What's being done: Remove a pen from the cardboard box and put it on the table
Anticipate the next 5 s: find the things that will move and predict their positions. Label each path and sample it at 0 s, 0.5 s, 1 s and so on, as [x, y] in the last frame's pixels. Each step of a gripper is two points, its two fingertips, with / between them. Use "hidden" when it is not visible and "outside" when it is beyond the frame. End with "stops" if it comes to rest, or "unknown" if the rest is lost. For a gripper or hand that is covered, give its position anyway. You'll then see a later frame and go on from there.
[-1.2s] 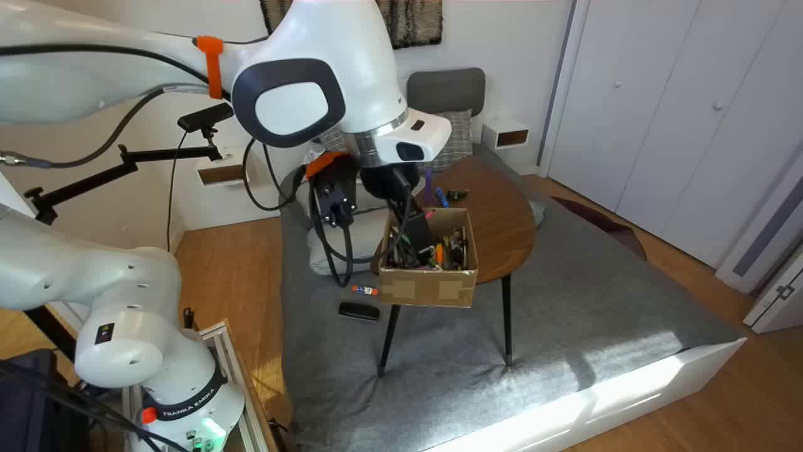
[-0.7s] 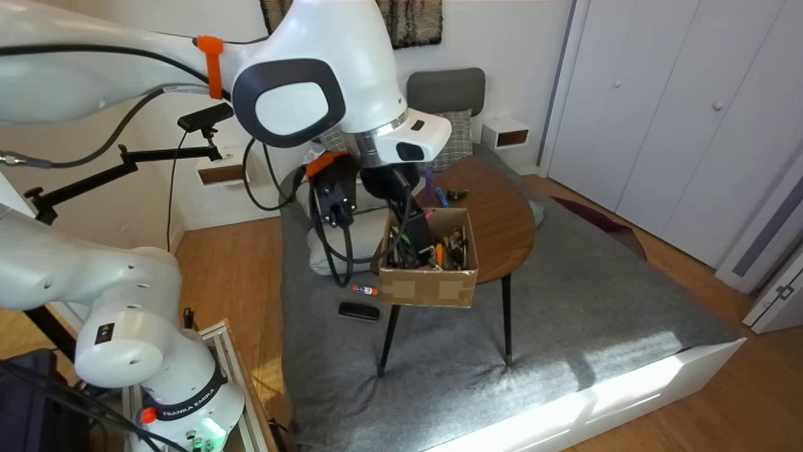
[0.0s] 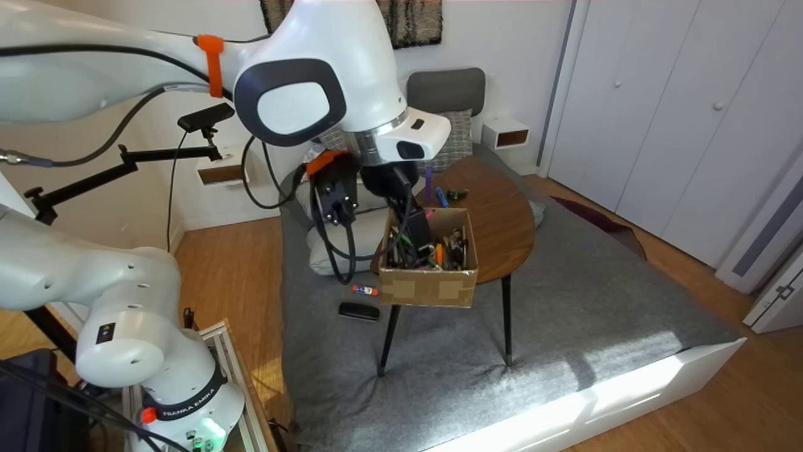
thin dark pen: [447, 251] [447, 251] [447, 251] [447, 251] [447, 251] [447, 251] [447, 247] [450, 223] [462, 186] [469, 179] [474, 185]
gripper: [425, 256]/[406, 226] [414, 220]/[390, 196] [429, 217]/[404, 189] [434, 225]/[411, 197] [441, 225]/[421, 200] [436, 222]/[428, 211] [435, 218]/[433, 215] [445, 197]/[443, 194] [467, 160]/[464, 157] [474, 160]/[473, 156] [477, 178]/[477, 174]

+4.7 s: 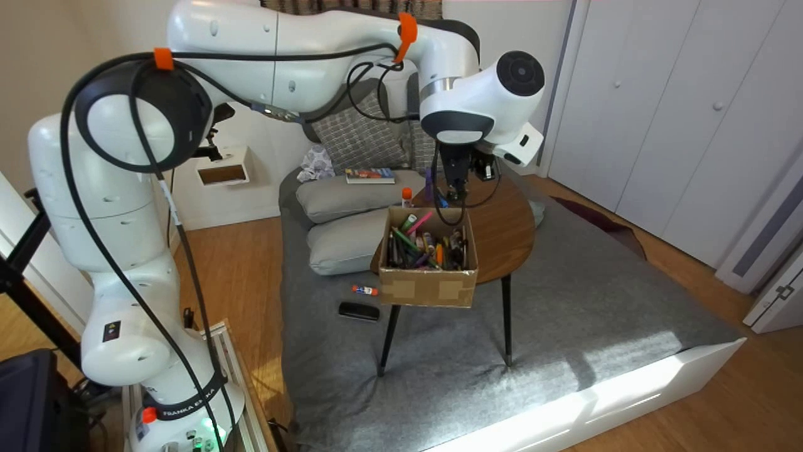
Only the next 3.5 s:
thin dark pen: [470, 182] [477, 188] [484, 197] [486, 212] [486, 225] stops
gripper: [474, 171]/[473, 168] [479, 176]/[478, 173] [488, 189]/[488, 185] [493, 212]/[494, 209] [494, 231]/[495, 228] [490, 233]/[493, 224] [483, 214]/[481, 193] [459, 190]/[444, 167]

